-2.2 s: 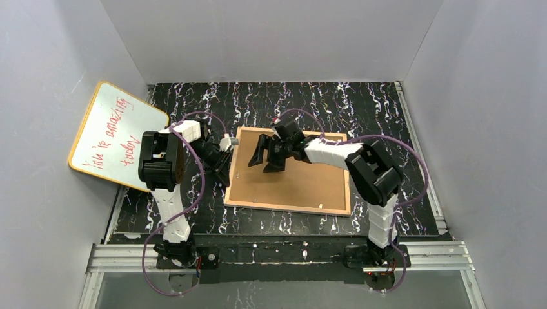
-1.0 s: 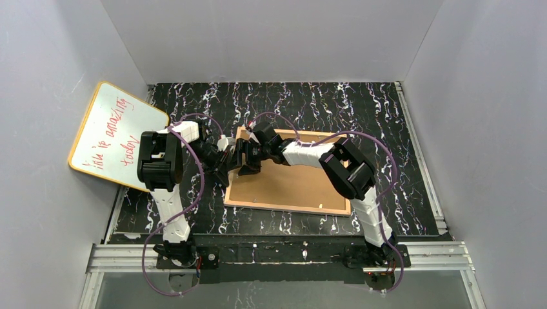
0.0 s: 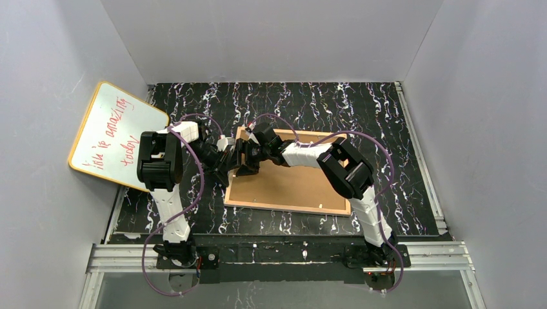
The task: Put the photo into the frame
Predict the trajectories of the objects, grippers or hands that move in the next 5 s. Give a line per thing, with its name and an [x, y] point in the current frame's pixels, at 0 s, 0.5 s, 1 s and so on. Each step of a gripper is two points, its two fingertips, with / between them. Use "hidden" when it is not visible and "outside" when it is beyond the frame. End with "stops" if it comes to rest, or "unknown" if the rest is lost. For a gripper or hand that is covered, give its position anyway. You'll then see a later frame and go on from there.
white wooden picture frame: [289, 171] [289, 171] [289, 171] [286, 166] [283, 162] [279, 156] [280, 153] [280, 148] [280, 143] [278, 140] [278, 137]
robot's left gripper: [229, 187]/[229, 187] [226, 181]/[228, 181] [219, 177]/[225, 177] [211, 172]/[222, 173] [207, 154]/[218, 169] [211, 139]/[214, 166] [235, 135]/[232, 148] [234, 133]/[233, 137] [234, 127]/[234, 131] stops
robot's right gripper: [225, 169]/[237, 174] [247, 176]/[261, 171] [265, 214]/[273, 201] [268, 208]/[270, 203] [253, 181]/[253, 181] [247, 154]/[247, 153] [246, 148]/[246, 147] [252, 143]/[266, 131] [274, 158]/[286, 137] [283, 165]/[290, 141] [289, 154]/[294, 137]

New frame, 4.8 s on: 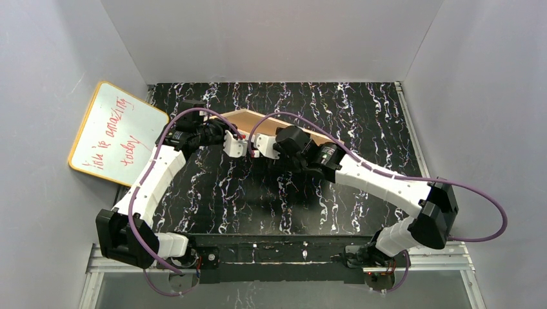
white wooden picture frame: [278, 137] [278, 136] hidden [289, 109] [306, 124] [296, 142] [284, 150] [284, 154] stops
robot's left gripper: [234, 128]/[233, 132] [233, 127]/[233, 132] [195, 70]/[217, 91] [181, 79]/[203, 88] [194, 111]/[211, 118] [194, 152]/[213, 156] [191, 160]/[211, 164] [190, 160]/[210, 162] [185, 167]/[206, 163] [184, 162]/[204, 157] [195, 163]/[216, 163]
robot's right gripper: [289, 158]/[295, 137] [289, 146]/[290, 139] [272, 129]/[275, 123] [298, 101]/[304, 100] [326, 107]/[330, 109] [322, 154]/[324, 158] [314, 162]/[317, 165] [318, 160]/[334, 171] [360, 145]/[382, 154] [366, 151]/[389, 159] [357, 155]/[380, 159]

